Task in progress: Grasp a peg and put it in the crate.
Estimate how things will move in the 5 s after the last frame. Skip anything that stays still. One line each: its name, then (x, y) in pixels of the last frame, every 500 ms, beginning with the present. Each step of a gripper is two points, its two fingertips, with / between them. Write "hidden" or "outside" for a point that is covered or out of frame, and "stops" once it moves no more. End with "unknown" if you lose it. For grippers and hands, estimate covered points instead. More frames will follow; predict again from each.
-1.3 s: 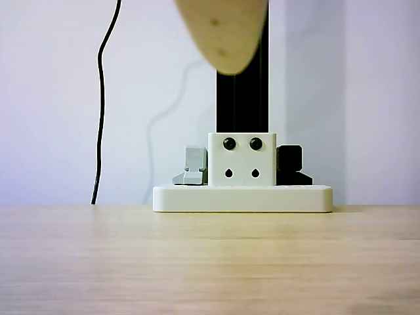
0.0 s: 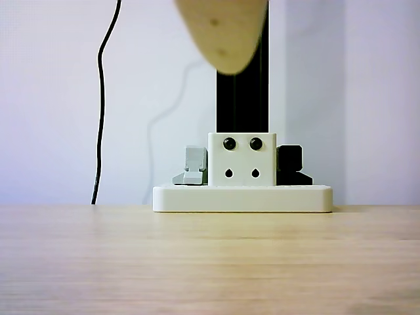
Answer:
blue clothes peg: hidden hidden hidden (159, 231) (194, 230) (229, 230) (242, 230) (242, 230) (241, 229) (241, 146) hidden
white robot gripper: (227, 70)/(232, 74) (234, 103)/(244, 110) (240, 136)/(256, 145) (247, 169)/(268, 181) (227, 180)/(262, 192) (208, 191)/(257, 204) (207, 203)/(255, 216) (218, 216)/(255, 230) (227, 226)/(255, 240) (228, 143)/(254, 157) outside

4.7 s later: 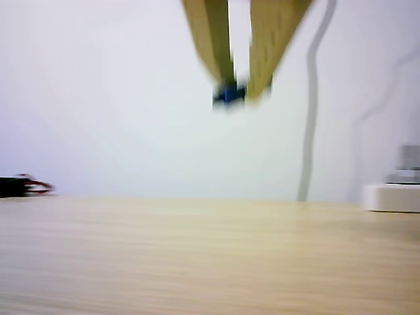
blue clothes peg: (241, 93) hidden (237, 20) (240, 102) (238, 112) (233, 125) (211, 179) hidden hidden hidden hidden
white robot gripper: (229, 90)/(253, 103) outside outside (226, 92)/(262, 108) (224, 102)/(260, 114) (215, 99)/(260, 114) (177, 90)/(260, 114) outside outside outside (231, 25)/(236, 30)

